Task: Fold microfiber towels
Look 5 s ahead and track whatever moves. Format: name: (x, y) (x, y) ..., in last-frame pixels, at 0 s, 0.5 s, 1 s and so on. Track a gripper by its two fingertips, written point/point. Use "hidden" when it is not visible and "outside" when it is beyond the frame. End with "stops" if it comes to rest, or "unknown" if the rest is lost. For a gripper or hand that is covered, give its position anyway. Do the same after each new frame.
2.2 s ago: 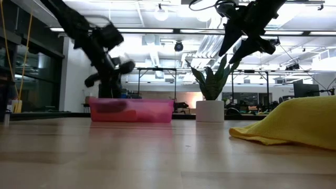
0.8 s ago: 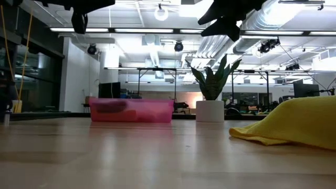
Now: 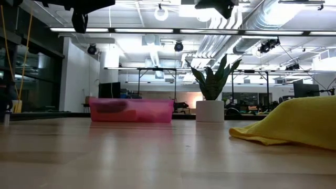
yellow microfiber towel: (307, 125) (307, 125) (307, 125) (307, 125) (297, 124) (201, 95) (175, 51) (239, 77) (185, 81) (154, 85) (156, 88)
teal microfiber towel: hidden hidden hidden hidden hidden (281, 107) (180, 104) (192, 117) (194, 117) stops
robot's left gripper: (115, 1)/(115, 1) (115, 1)/(115, 1) (115, 1)/(115, 1) (115, 2)/(115, 2) (115, 4)/(115, 4) (115, 9)/(115, 9) (115, 10)/(115, 10) (115, 10)/(115, 10) (115, 6)/(115, 5) (121, 53)/(122, 46) (139, 50)/(139, 43)
robot's right gripper: outside/(197, 7) (273, 45)/(248, 57) (275, 125)/(244, 122) (267, 143)/(243, 137) (211, 128)/(210, 128) (169, 26)/(169, 26) outside outside outside (171, 18)/(171, 18) (176, 29)/(176, 29)

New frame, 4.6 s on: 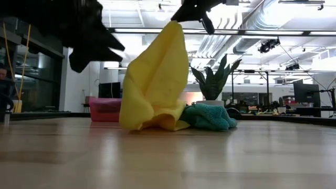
yellow microfiber towel: (155, 86) (156, 88) (159, 90) (154, 92) (153, 93) stops
robot's left gripper: (122, 58)/(124, 48) (152, 50)/(150, 46) (132, 106)/(121, 108) (79, 97)/(62, 99) (106, 60)/(99, 54) (138, 108)/(135, 110) (87, 101)/(82, 101) (73, 90)/(70, 90) (91, 62)/(91, 62) (105, 60)/(105, 60) (108, 58)/(108, 58)
robot's right gripper: (172, 22)/(172, 22) (175, 29)/(175, 29) (176, 29)/(176, 29) (177, 31)/(177, 31) (178, 33)/(178, 33) (179, 34)/(179, 34) (180, 36)/(180, 36) (181, 36)/(181, 36) (178, 40)/(178, 40) (181, 39)/(181, 39) (181, 39)/(181, 39)

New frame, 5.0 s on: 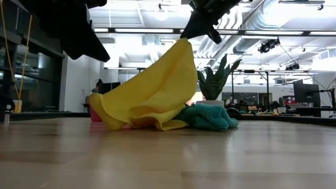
yellow microfiber towel: (153, 96) (153, 96) (153, 96) (153, 96) (153, 96) (153, 95) (154, 88) (159, 60) (161, 52) (151, 59) (153, 67)
robot's left gripper: (108, 58)/(108, 58) (107, 59)/(107, 59) (106, 59)/(106, 59) (111, 70)/(108, 67) (106, 85)/(100, 79) (103, 101)/(97, 97) (107, 66)/(107, 65) outside outside (93, 12)/(93, 12) (94, 13)/(94, 13)
robot's right gripper: (181, 39)/(181, 39) (181, 39)/(181, 39) (181, 39)/(181, 39) (181, 39)/(181, 39) (181, 39)/(181, 39) (181, 39)/(181, 39) (183, 28)/(183, 28) outside outside (212, 5)/(212, 5) (216, 7)/(216, 7)

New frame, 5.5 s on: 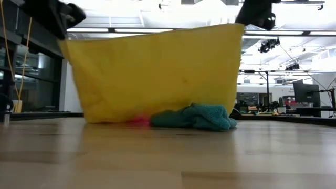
yellow microfiber towel: (154, 75) (156, 81) (157, 87) (150, 80) (128, 103) (125, 107) stops
teal microfiber towel: (195, 117) (192, 120) (190, 124) (190, 125) stops
robot's left gripper: (64, 39)/(64, 39) (6, 59)/(6, 59) outside outside (5, 78)/(5, 78) (15, 77)/(15, 77) (20, 72)/(20, 72) (37, 71)/(37, 71) (55, 60)/(55, 60) (30, 85)/(30, 85) (29, 85)/(29, 85)
robot's right gripper: (237, 28)/(237, 28) (270, 42)/(270, 42) (329, 57)/(329, 57) (274, 34)/(274, 34) (232, 79)/(232, 79) (233, 82)/(233, 82) stops

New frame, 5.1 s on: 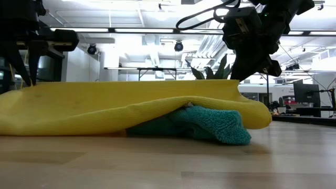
yellow microfiber towel: (123, 107) (125, 111) (126, 114) (126, 116) (126, 116) (125, 116) (121, 117) (112, 121) stops
teal microfiber towel: (192, 124) (192, 124) (192, 124) (192, 124) (192, 124) (191, 124) (189, 123) (204, 122) (204, 122) (207, 123) (223, 123)
robot's left gripper: (30, 85)/(29, 85) (46, 84)/(31, 86) (47, 84)/(30, 86) (62, 68)/(45, 67) (43, 126)/(42, 126) (40, 132)/(40, 132) (35, 133)/(35, 133) (19, 134)/(19, 134) (21, 134)/(20, 134) (23, 133)/(23, 133) (7, 135)/(7, 135)
robot's right gripper: (233, 83)/(233, 83) (233, 83)/(233, 83) (225, 78)/(229, 83) (231, 65)/(238, 74) (233, 67)/(238, 77) (191, 109)/(192, 109) (208, 129)/(209, 129) (266, 115)/(266, 115) (241, 106)/(241, 106) (222, 123)/(222, 123) (267, 129)/(267, 129)

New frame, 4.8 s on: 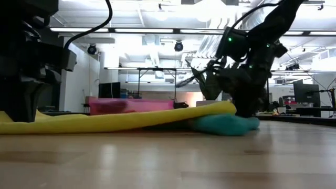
teal microfiber towel: (213, 124) (238, 123) (264, 122) (285, 121) stops
robot's left gripper: (20, 134)/(20, 134) outside (30, 116)/(30, 116) outside outside (141, 1)/(141, 1) (141, 1)/(141, 1) (141, 1)/(141, 0) outside outside (95, 44)/(94, 36)
robot's right gripper: (242, 133)/(242, 133) (288, 116)/(288, 116) (233, 76)/(233, 76) (209, 44)/(209, 44) (208, 37)/(208, 37) (207, 37)/(207, 37) (206, 37)/(206, 37) (206, 37)/(206, 37) (206, 37)/(206, 37) (205, 35)/(205, 35) (201, 57)/(201, 57)

